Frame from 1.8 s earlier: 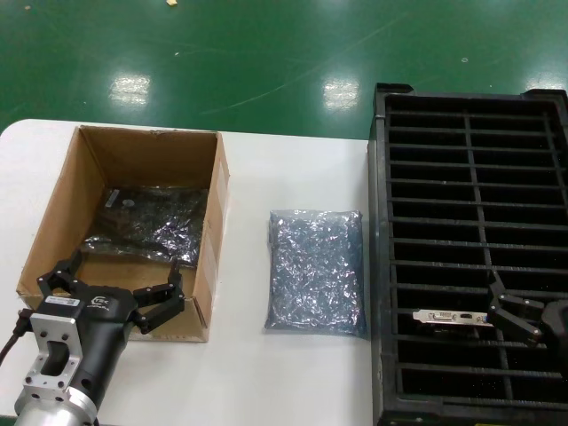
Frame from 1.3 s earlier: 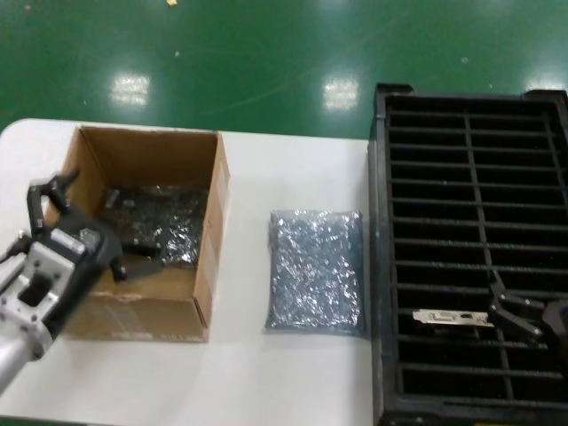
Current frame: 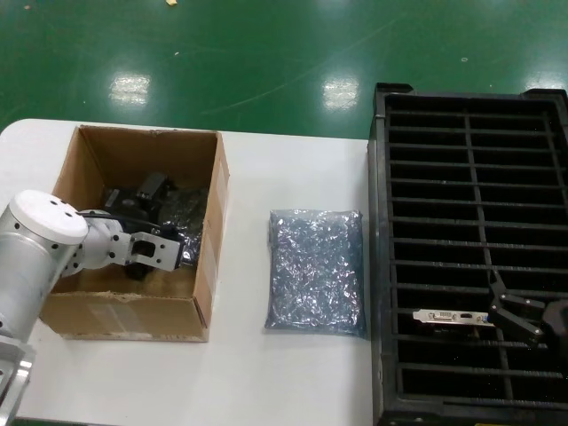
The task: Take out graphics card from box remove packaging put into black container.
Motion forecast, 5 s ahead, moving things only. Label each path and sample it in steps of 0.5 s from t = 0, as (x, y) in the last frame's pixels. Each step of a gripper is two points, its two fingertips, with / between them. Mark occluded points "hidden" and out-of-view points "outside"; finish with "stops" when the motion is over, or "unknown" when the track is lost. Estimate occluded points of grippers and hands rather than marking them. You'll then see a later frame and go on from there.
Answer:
graphics card: (142, 222) (145, 218) (147, 218) (147, 211) (147, 204) (143, 179) (133, 127) (124, 74) (162, 113) (221, 186) (219, 189)
translucent antistatic bag: (147, 224) (152, 219) (154, 220) (155, 213) (155, 206) (153, 181) (148, 130) (143, 79) (182, 119) (241, 190) (237, 194)
robot's left gripper: (173, 189)/(158, 259) (158, 178)/(142, 243) (147, 190)/(137, 240) (146, 199)/(141, 227) (142, 206)/(141, 215) (147, 181)/(146, 185) (134, 123)/(134, 127) (100, 46)/(101, 51) (147, 95)/(148, 101) (203, 165)/(204, 170) (204, 165)/(204, 171)

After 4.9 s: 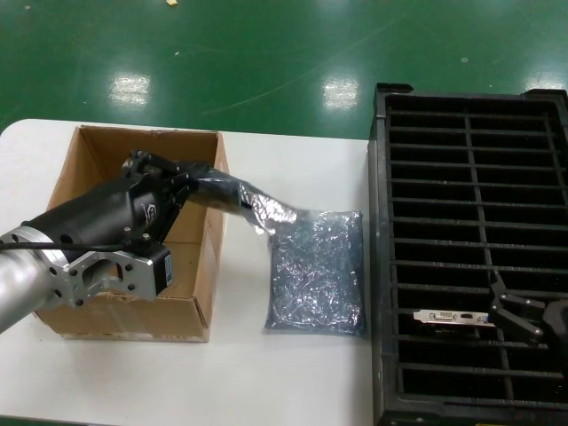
robot's right gripper: (500, 272)/outside (471, 246)/outside (442, 249)/(524, 218) (394, 261)/(441, 229) (349, 273)/(367, 254) (323, 270)/(327, 264) (310, 230)/(313, 225) (291, 220)/(294, 215) (268, 220)/(271, 216) (259, 219)/(263, 211) (251, 207)/(262, 187)

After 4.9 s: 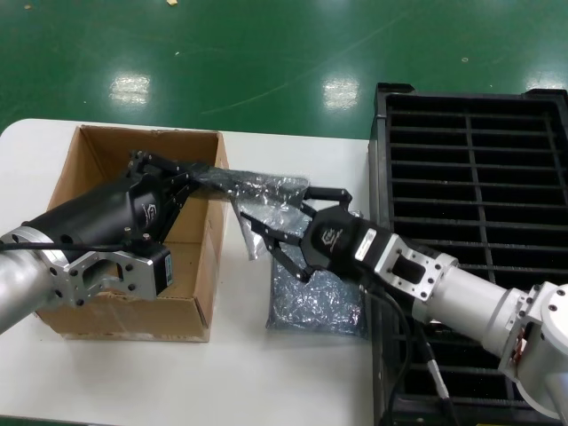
graphics card: (219, 186) (219, 187) (219, 188) (219, 186) (221, 185) (259, 190) (296, 194) (335, 198) (375, 204) (415, 211) (444, 223)
translucent antistatic bag: (241, 195) (241, 195) (240, 194) (242, 194) (242, 194) (242, 185) (241, 176) (241, 169) stops
robot's right gripper: (251, 213)/(263, 192) (253, 210)/(260, 198) (265, 207)/(268, 202) (266, 202)/(275, 186) (250, 200)/(262, 181) (250, 200)/(257, 189) (291, 199)/(298, 189) (407, 214)/(415, 203) (513, 201)/(523, 193) (467, 217)/(476, 208) (475, 230)/(479, 219)

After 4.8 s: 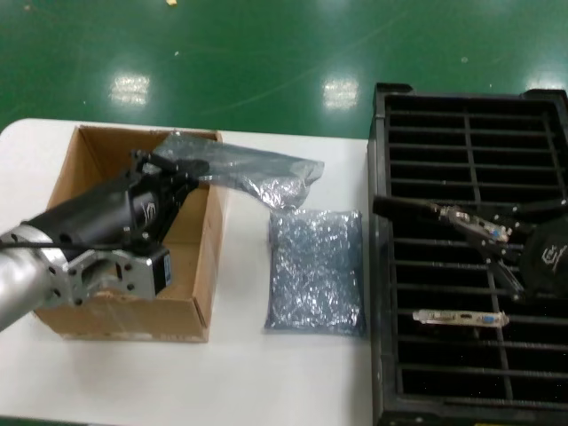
graphics card: (437, 217) (454, 233) (461, 243) (476, 308) (488, 355) (491, 339) (499, 343) (506, 341) (501, 340) (489, 343) (469, 349)
robot's right gripper: (465, 224)/(471, 213) (478, 235)/(481, 223) (483, 246)/(486, 234) (499, 276)/(498, 262) (520, 354)/(518, 339) (520, 330)/(519, 316) (529, 336)/(528, 322) (533, 332)/(532, 319) (529, 325)/(528, 312) (505, 335)/(503, 322) (485, 349)/(479, 325)

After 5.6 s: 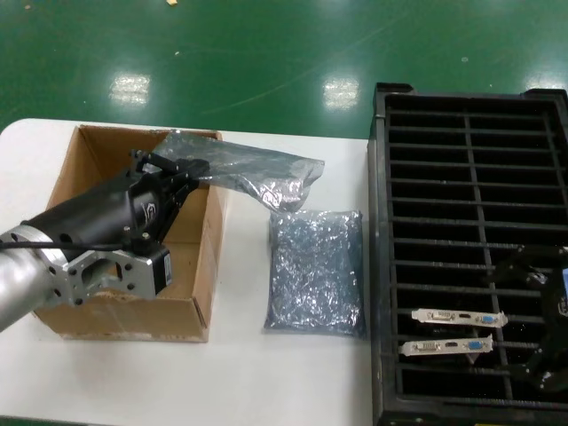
translucent antistatic bag: (241, 169) (241, 169) (264, 170) (320, 180) (318, 208) (273, 216) (288, 249) stops
crinkled blue antistatic bag: (317, 272) (317, 272) (317, 272) (317, 272) (319, 275) (309, 281) stops
robot's left gripper: (204, 165)/(204, 171) (204, 165)/(204, 171) (222, 167)/(223, 173) (302, 177)/(306, 180) (288, 237)/(292, 237) (254, 221)/(266, 223) (187, 124)/(219, 145) (165, 55)/(226, 113) (190, 85)/(265, 151) (190, 118)/(274, 177) (162, 156)/(252, 199)
robot's right gripper: (496, 354)/(487, 292) (470, 313)/(485, 217) (473, 255)/(524, 158) (473, 255)/(525, 158) (473, 255)/(525, 158) (473, 255)/(525, 158) (473, 255)/(525, 158) (467, 251)/(523, 157) (453, 237)/(523, 159) (452, 232)/(534, 171) (462, 237)/(552, 196)

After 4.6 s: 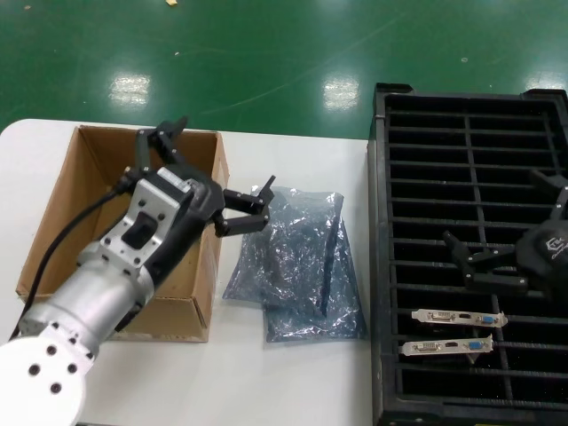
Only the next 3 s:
robot's left gripper: (187, 124)/(271, 181) (154, 165)/(245, 204) (105, 223)/(199, 242) (83, 254)/(177, 264) stops
robot's right gripper: (453, 232)/(537, 175) (465, 239)/(557, 202) (485, 259)/outside (495, 271)/outside stops

